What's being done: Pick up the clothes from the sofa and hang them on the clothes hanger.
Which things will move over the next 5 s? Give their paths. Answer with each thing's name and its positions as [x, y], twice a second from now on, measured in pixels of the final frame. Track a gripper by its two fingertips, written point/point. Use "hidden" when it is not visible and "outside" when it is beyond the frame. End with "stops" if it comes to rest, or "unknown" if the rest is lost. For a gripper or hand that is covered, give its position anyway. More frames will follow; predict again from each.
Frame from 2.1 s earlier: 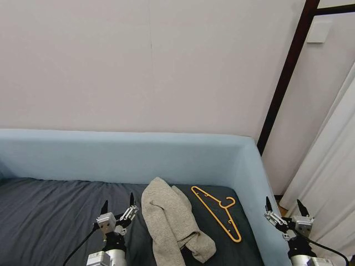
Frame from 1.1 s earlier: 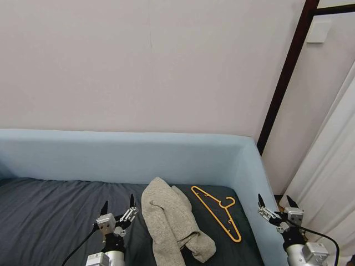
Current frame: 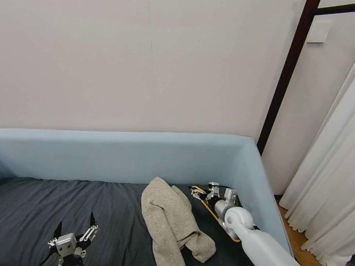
beige knit jacket: [172, 223] [172, 223] [172, 223] [173, 223] [178, 211] [189, 188] [200, 151] [201, 192] [191, 220] [189, 226] [189, 227]
robot's left gripper: [62, 223]/[91, 214] [69, 223]/[97, 214] [70, 224]/[99, 215] [71, 224]/[99, 214] [71, 223]/[99, 213] [73, 219]/[101, 210] [74, 217]/[101, 208] [71, 216]/[98, 207] [69, 218]/[96, 208] [71, 217]/[98, 208] [67, 219]/[95, 209]
robot's right gripper: [204, 190]/[190, 187] [192, 201]/[179, 199] [188, 209]/[178, 210] [185, 207]/[183, 208] [187, 179]/[187, 179] [194, 140]/[194, 140] [208, 109]/[208, 109] [196, 166]/[196, 166] [177, 235]/[176, 236] [170, 221]/[162, 228] [207, 203]/[192, 205]

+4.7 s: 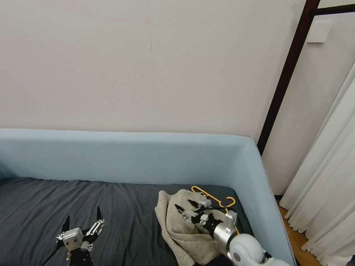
beige knit jacket: [189, 227] [189, 227] [189, 226] [189, 226] [191, 220] [200, 187] [226, 145] [211, 178] [197, 207] [190, 222] [188, 224]
robot's left gripper: [70, 218]/[97, 208] [66, 219]/[94, 210] [68, 220]/[96, 210] [69, 218]/[97, 209] [70, 217]/[97, 208] [68, 215]/[96, 206] [62, 213]/[91, 203] [58, 215]/[86, 205] [52, 220]/[81, 210] [55, 219]/[82, 210] [58, 215]/[86, 208]
robot's right gripper: [191, 201]/[179, 204] [211, 205]/[196, 207] [209, 210]/[199, 212] [205, 210]/[202, 211] [202, 195]/[202, 195] [216, 132]/[216, 132] [244, 60]/[244, 60] [205, 114]/[205, 114] [159, 236]/[159, 236] [143, 250]/[138, 257] [179, 222]/[165, 228]

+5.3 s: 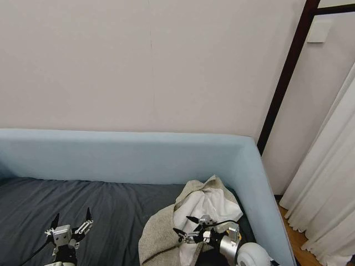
beige knit jacket: [188, 224] [188, 224] [188, 224] [185, 225] [180, 226] [177, 224] [177, 224] [177, 223] [176, 222] [175, 220] [161, 211]
robot's left gripper: [59, 215]/[87, 209] [79, 212]/[105, 209] [144, 222]/[158, 240] [147, 235]/[160, 252] [121, 219]/[129, 222] [113, 221]/[124, 225] [116, 202]/[131, 206] [131, 205]/[143, 210] [131, 209]/[135, 211] [125, 195]/[125, 195] [102, 169]/[102, 170]
robot's right gripper: [187, 218]/[175, 229] [198, 203]/[185, 211] [212, 188]/[198, 195] [211, 191]/[197, 197] [209, 193]/[195, 200] [209, 194]/[195, 201] [210, 196]/[196, 204] [212, 197]/[198, 205] [213, 195]/[199, 202] [218, 193]/[203, 200] [215, 193]/[200, 199]

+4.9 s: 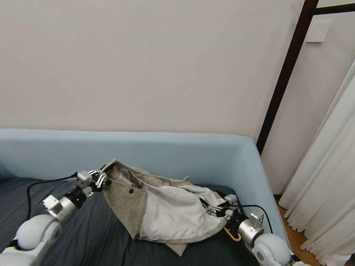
beige knit jacket: [164, 206] [150, 229] [154, 231] [155, 231] [155, 231] [158, 226] [163, 213] [162, 220] [160, 228] stops
robot's left gripper: [113, 163]/[114, 163] [88, 203]/[88, 203] [95, 215]/[95, 215] [98, 214]/[98, 215] [102, 214]/[102, 214] [98, 209]/[98, 209] [86, 171]/[86, 171] [103, 194]/[103, 194] [96, 193]/[96, 193] stops
robot's right gripper: [217, 192]/[202, 198] [214, 196]/[199, 203] [198, 185]/[187, 195] [201, 193]/[193, 203] [198, 196]/[194, 200] [194, 194]/[194, 194] [211, 160]/[211, 160] [204, 246]/[203, 246] [195, 261]/outside [189, 208]/[184, 229] [184, 215]/[184, 236]

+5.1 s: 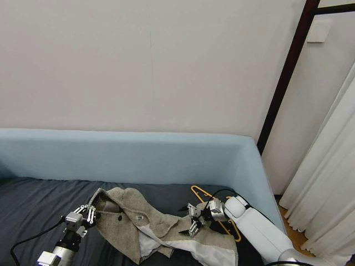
beige knit jacket: [160, 228] [160, 228] [160, 228] [156, 217] [151, 189] [161, 199] [160, 204] [159, 209] [157, 213] [154, 213] [151, 213]
robot's left gripper: [97, 193]/[97, 193] [97, 194]/[97, 194] [97, 193]/[97, 193] [92, 178]/[92, 178] [71, 108]/[71, 108] [103, 150]/[103, 150] [94, 146]/[94, 146] [103, 167]/[103, 167] [97, 166]/[97, 166] [95, 166]/[95, 166] [91, 166]/[91, 166]
robot's right gripper: [183, 214]/[183, 234] [177, 214]/[177, 227] [177, 225]/[178, 228] [180, 191]/[180, 191] [223, 119]/[223, 119] [221, 171]/[221, 171] [223, 162]/[223, 163] [216, 188]/[216, 188] [216, 197]/[212, 198] [234, 201]/[221, 204] [236, 211]/[222, 214]

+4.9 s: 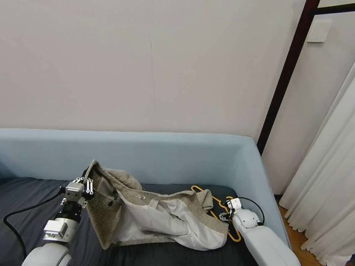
beige knit jacket: [151, 213] [151, 213] [152, 213] [153, 213] [154, 213] [154, 213] [155, 213] [157, 213] [159, 212] [160, 213] [159, 216]
orange clothes hanger: [219, 212] [219, 212] [212, 198] [203, 181] [193, 174] [179, 184] [165, 193] [159, 188] [155, 187] [166, 193] [167, 200]
robot's left gripper: [92, 166]/[92, 166] [91, 167]/[91, 167] [91, 168]/[91, 168] [98, 167]/[98, 167] [100, 163]/[100, 163] [99, 164]/[100, 164] [101, 165]/[101, 165] [115, 171]/[115, 171] [135, 189]/[135, 189] [123, 194]/[123, 194] [124, 194]/[124, 194]
robot's right gripper: [238, 210]/[222, 213] [234, 213]/[227, 215] [232, 214]/[231, 215] [234, 174]/[233, 175] [210, 187]/[209, 188] [193, 202]/[193, 203] [182, 195]/[182, 196] [177, 187]/[177, 187] [171, 185]/[171, 185] [184, 195]/[183, 196] [188, 205]/[187, 206]

